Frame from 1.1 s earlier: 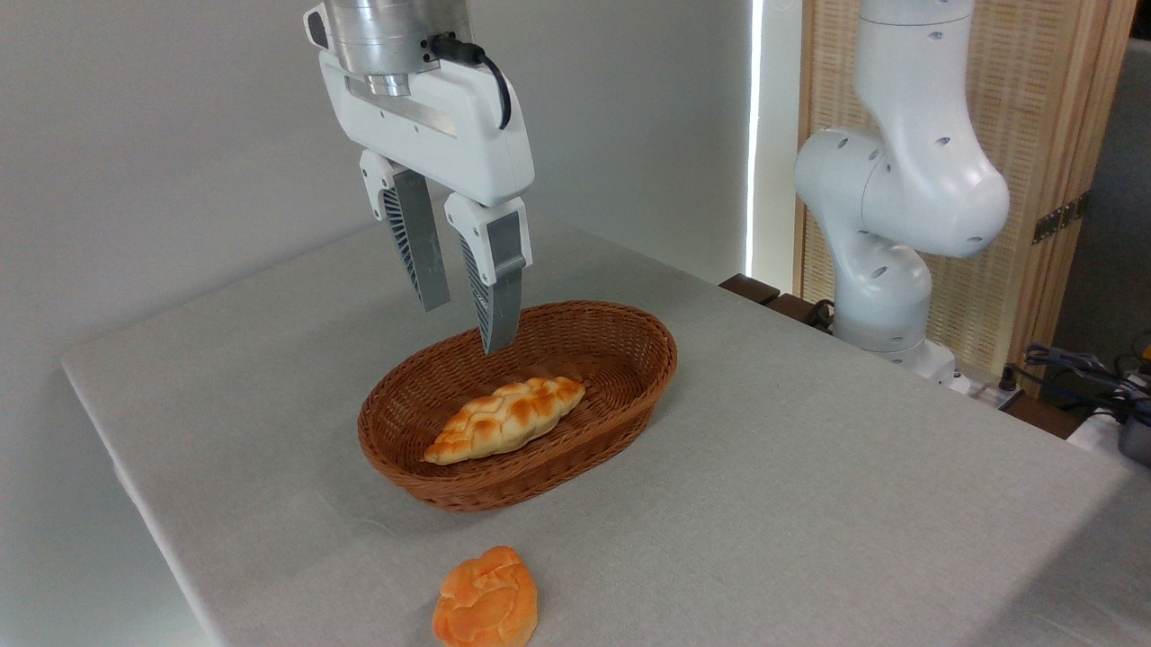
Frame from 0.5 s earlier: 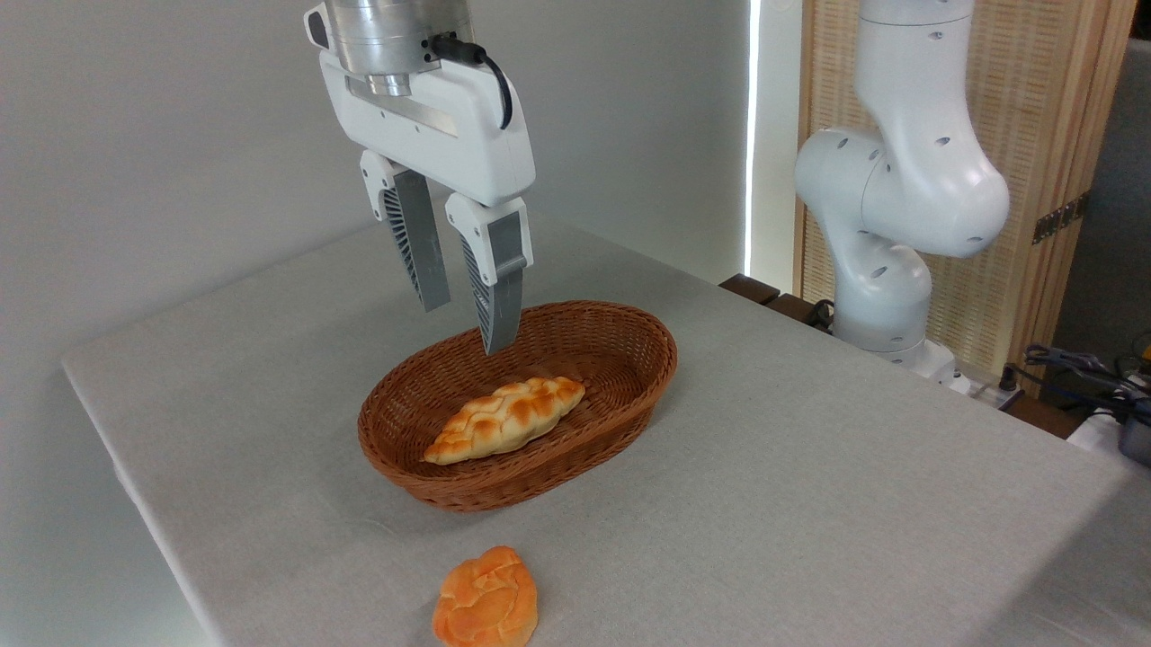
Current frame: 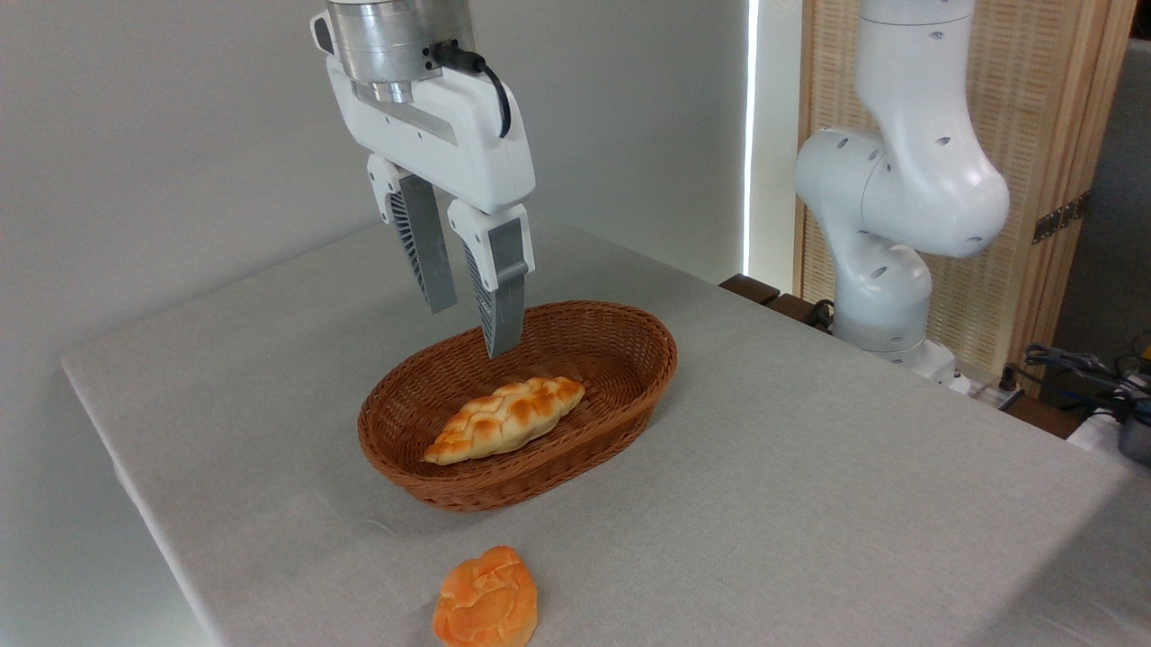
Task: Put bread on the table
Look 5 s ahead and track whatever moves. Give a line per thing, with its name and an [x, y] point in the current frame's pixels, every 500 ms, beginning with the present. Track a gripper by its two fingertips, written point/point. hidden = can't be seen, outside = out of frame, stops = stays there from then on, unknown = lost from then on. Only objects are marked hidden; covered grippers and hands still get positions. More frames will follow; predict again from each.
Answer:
long braided bread: [505, 419] [505, 419] [505, 419] [504, 416] [502, 411] [502, 411] [502, 410] [512, 368] [650, 437] [718, 507] [729, 527]
robot gripper: [442, 311]/[500, 356] [459, 334]/[509, 379] [495, 385]/[541, 431] [497, 398]/[541, 441] [497, 402]/[536, 441] [497, 401]/[526, 429] [498, 399]/[516, 418] [508, 354]/[524, 369] [645, 419]/[664, 435] [695, 472]/[737, 515] [613, 422]/[671, 475]

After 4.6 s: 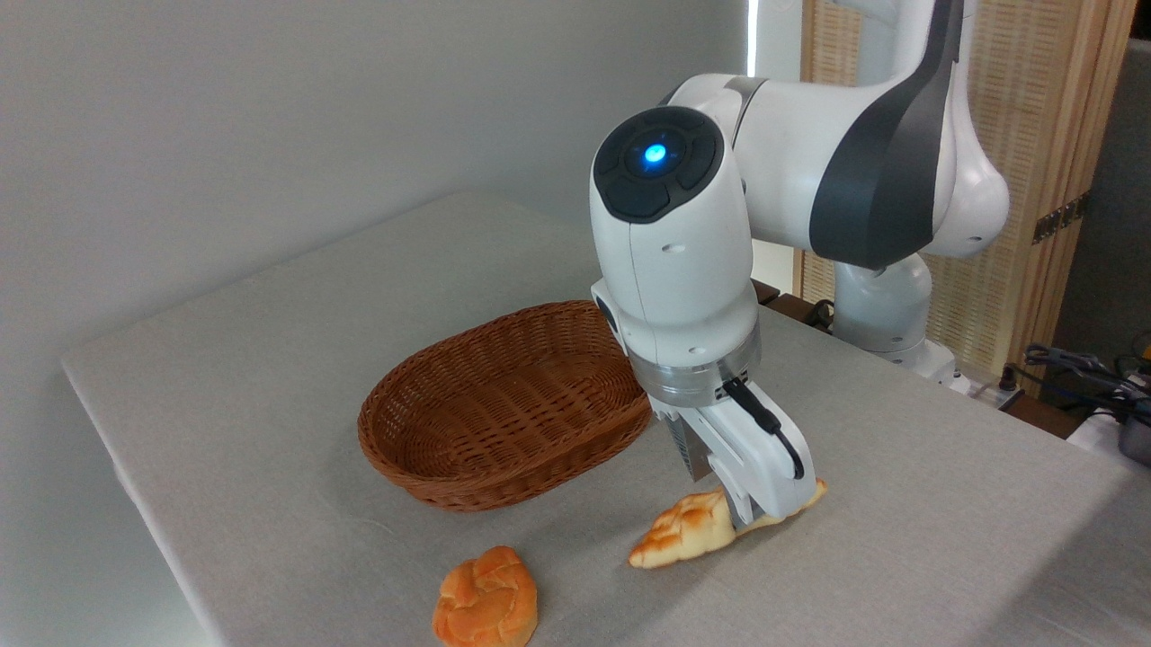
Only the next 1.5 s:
robot gripper: [700, 480]/[746, 530] [592, 408]/[652, 461] [497, 345]/[568, 398] [454, 315]/[519, 358]

